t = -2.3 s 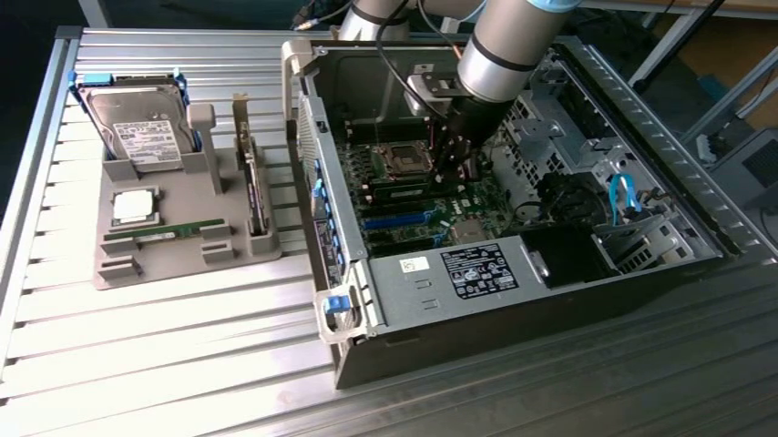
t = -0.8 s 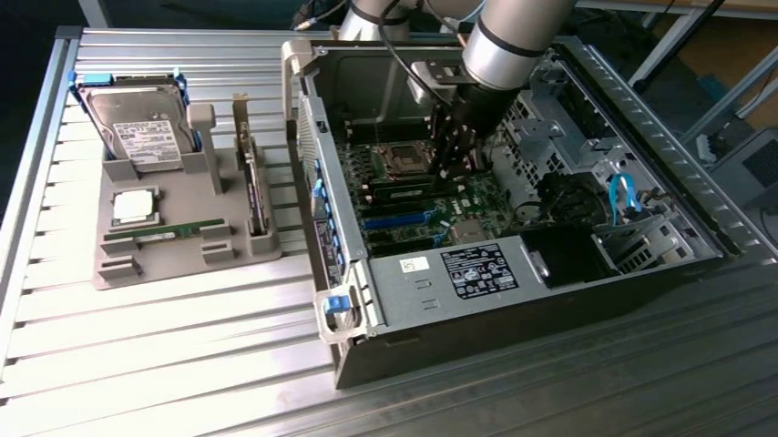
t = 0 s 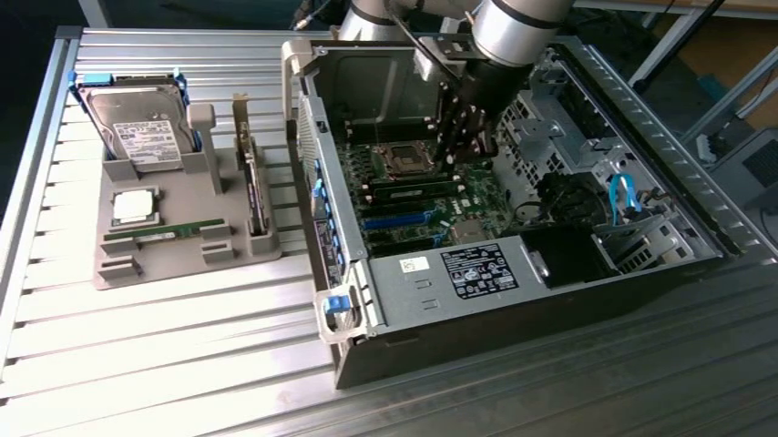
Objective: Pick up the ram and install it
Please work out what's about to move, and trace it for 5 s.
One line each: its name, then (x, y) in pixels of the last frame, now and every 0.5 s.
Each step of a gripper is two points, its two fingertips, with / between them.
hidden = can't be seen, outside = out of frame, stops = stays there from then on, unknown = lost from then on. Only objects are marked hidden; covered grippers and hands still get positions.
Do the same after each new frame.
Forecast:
black robot gripper: (445, 170)/(436, 160) (448, 163)/(439, 153) (452, 156)/(442, 145) (455, 148)/(445, 137) (457, 144)/(448, 133) stops

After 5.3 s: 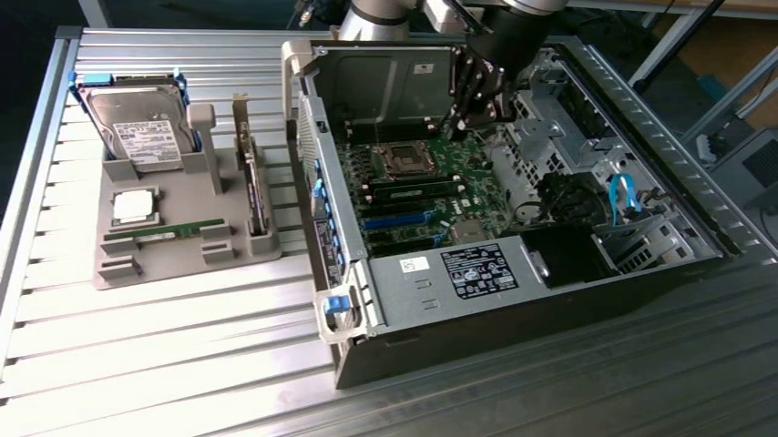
black robot gripper: (455, 140)/(451, 136) (455, 140)/(451, 136) (456, 140)/(452, 136) (459, 139)/(456, 135) (464, 138)/(461, 135) (469, 138)/(466, 135) (477, 138)/(473, 135) (483, 138)/(479, 135) stops

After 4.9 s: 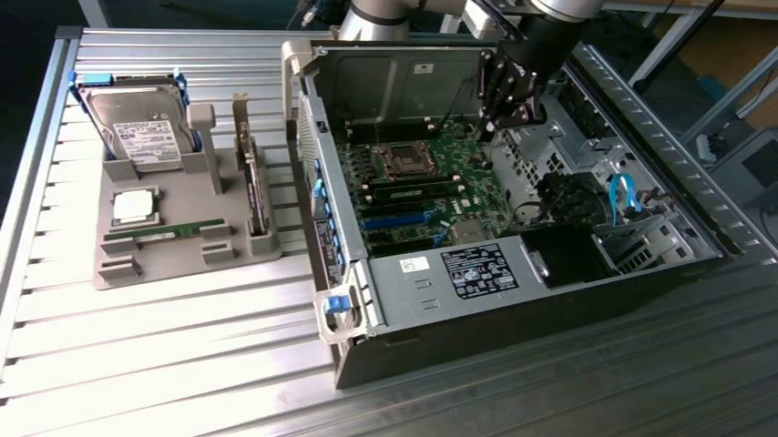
black robot gripper: (484, 141)/(480, 137) (482, 144)/(479, 140) (481, 147)/(477, 144) (479, 150)/(475, 147) (477, 153)/(474, 149) (477, 156)/(473, 152) (475, 159)/(472, 155) (473, 162)/(470, 158) (472, 165)/(468, 161) (470, 168)/(466, 164) (469, 171)/(465, 168)

